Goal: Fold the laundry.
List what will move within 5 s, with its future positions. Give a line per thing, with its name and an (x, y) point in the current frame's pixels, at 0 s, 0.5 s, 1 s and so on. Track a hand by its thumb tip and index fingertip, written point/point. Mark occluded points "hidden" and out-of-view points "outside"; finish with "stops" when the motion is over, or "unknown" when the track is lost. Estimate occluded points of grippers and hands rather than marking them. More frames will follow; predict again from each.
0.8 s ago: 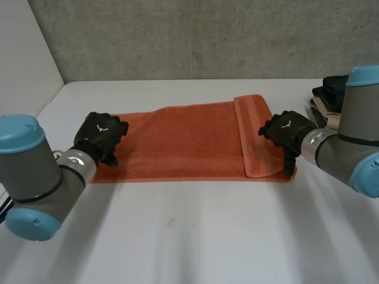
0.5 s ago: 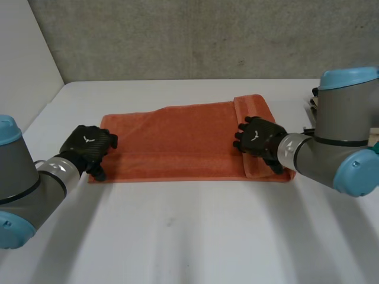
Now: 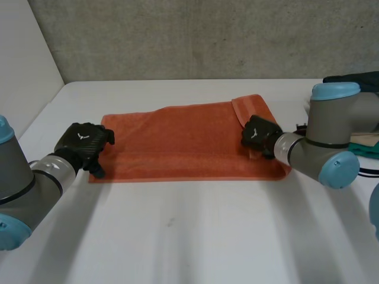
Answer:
orange towel: (198, 144) (203, 143) (202, 135) (202, 128) (208, 138) (217, 155) stops
left gloved robot hand: (101, 176)/(113, 143) (104, 195)/(118, 160) (81, 157)/(93, 130) (58, 119)/(68, 101) (79, 145)/(90, 121) (120, 199)/(134, 165) (125, 190)/(137, 163) (126, 174)/(138, 151) (124, 185)/(136, 160) (124, 183)/(136, 156) (123, 176)/(135, 147)
right gloved robot hand: (261, 155)/(245, 145) (296, 141)/(287, 128) (315, 122)/(307, 107) (335, 102)/(328, 87) (333, 110)/(327, 94) (318, 134)/(312, 118) (311, 144)/(304, 128) (308, 147)/(301, 131) (308, 145)/(301, 129) (305, 149)/(298, 133) (306, 149)/(298, 133)

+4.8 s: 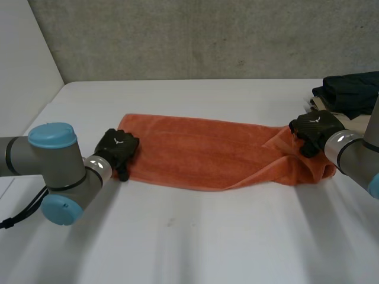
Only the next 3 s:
left gloved robot hand: (124, 179)/(136, 151) (121, 173)/(133, 141) (118, 167)/(130, 131) (115, 161)/(128, 121) (123, 160)/(134, 125) (130, 159)/(140, 130) (137, 158)/(146, 135)
right gloved robot hand: (303, 152)/(296, 135) (310, 144)/(302, 128) (316, 136)/(309, 121) (323, 128)/(315, 114) (314, 140)/(305, 125) (305, 152)/(295, 136) (296, 164)/(285, 148)

